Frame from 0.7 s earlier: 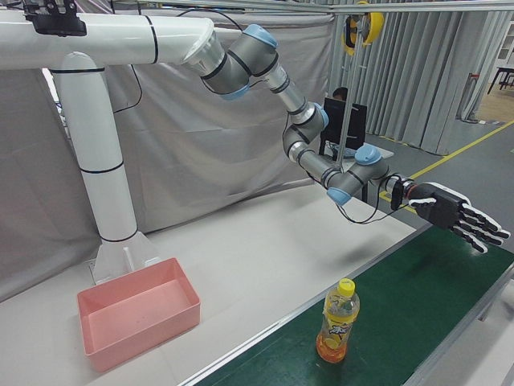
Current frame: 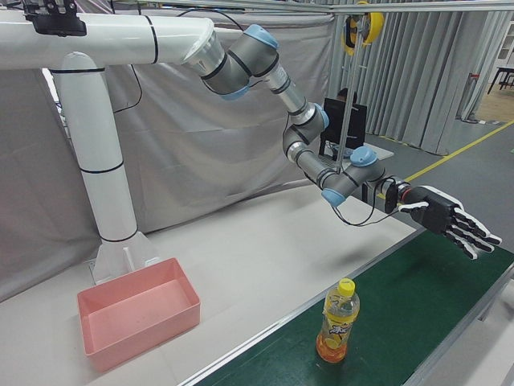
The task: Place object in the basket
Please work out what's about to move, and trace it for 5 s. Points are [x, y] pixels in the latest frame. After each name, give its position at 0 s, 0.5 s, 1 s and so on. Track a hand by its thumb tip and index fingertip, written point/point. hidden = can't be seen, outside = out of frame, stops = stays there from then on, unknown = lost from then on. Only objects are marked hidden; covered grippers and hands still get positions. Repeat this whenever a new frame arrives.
iced tea bottle with yellow cap: [337, 322] [337, 322] [337, 322] [337, 322] [337, 322] [336, 323] [334, 325] [314, 313] [290, 300] [266, 287] [168, 279]
five-fingered robot hand: [399, 208]/[500, 241] [366, 230]/[464, 265] [338, 250]/[435, 288] [325, 265]/[424, 308] [312, 280]/[413, 328] [302, 295]/[404, 347] [294, 310]/[397, 366] [278, 303]/[355, 349] [260, 293]/[308, 325] [242, 283]/[261, 302] [155, 266]/[151, 291]

